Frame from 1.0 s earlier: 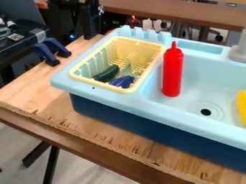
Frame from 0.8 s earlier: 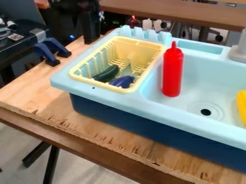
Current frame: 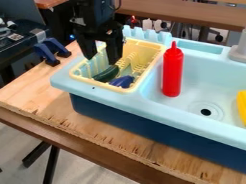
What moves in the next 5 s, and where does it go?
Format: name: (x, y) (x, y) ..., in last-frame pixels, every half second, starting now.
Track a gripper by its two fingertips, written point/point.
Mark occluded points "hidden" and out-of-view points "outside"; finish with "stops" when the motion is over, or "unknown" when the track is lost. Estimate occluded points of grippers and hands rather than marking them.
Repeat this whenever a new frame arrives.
purple toy eggplant: (121, 83) (121, 83) (120, 83) (114, 82) (111, 61) (117, 44) (139, 41) (174, 72) (184, 78) (180, 87) (178, 102)
black robot gripper: (89, 59)/(113, 65) (101, 71)/(124, 76) (103, 86)/(126, 90) (104, 86)/(121, 90) (102, 67)/(121, 70) (107, 51)/(129, 55) (129, 48)/(153, 55) (162, 79)/(186, 88) (173, 85)/(194, 93) (170, 93)/(190, 101) (166, 106)/(186, 114)

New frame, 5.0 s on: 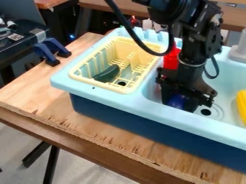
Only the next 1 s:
black robot gripper: (166, 106)/(186, 114) (160, 106)/(189, 116) (160, 75)/(194, 88)

